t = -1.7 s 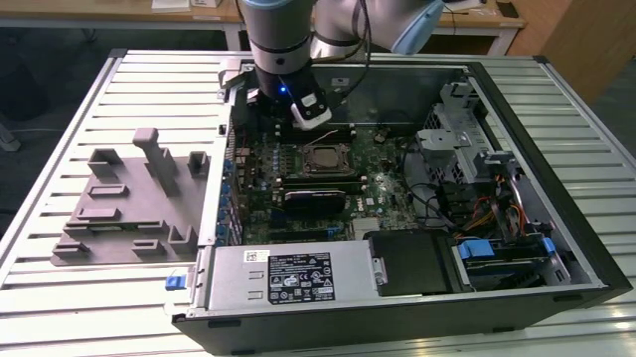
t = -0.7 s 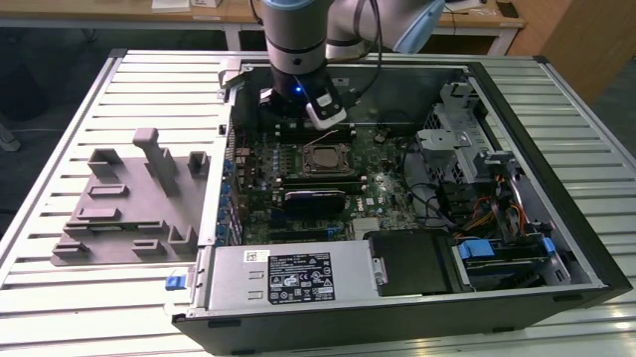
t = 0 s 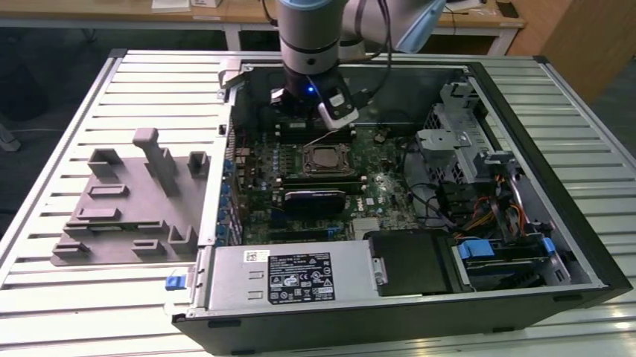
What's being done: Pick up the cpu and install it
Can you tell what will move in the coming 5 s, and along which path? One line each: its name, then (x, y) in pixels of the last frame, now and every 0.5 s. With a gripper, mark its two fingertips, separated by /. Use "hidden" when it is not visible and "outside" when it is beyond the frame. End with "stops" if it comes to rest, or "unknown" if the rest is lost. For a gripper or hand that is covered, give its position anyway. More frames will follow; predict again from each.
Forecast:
gripper: (310, 129)/(309, 129) (316, 130)/(315, 130) (317, 130)/(316, 130) (317, 131)/(316, 131) (318, 132)/(317, 132) (319, 133)/(319, 133) (321, 135)/(321, 135) (323, 137)/(323, 137) stops

